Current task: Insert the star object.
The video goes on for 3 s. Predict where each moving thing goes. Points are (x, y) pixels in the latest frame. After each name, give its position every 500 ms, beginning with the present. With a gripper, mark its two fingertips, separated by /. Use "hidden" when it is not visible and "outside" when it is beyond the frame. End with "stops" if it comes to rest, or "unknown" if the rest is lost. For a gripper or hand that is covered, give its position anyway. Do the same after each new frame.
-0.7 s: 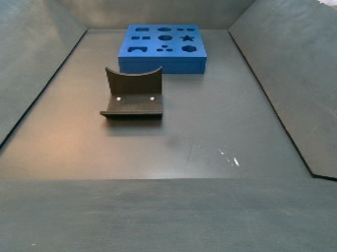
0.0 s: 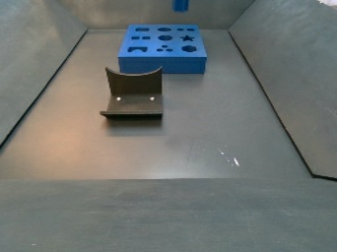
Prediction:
blue star peg: (181, 3) (187, 12) (188, 15) (189, 18) (190, 23) (191, 30) (192, 34)
robot gripper: outside (179, 3)/(197, 2) (180, 8)/(198, 7) (182, 13)/(199, 12) (183, 19)/(200, 18) (184, 28)/(201, 27) (185, 34)/(201, 33)

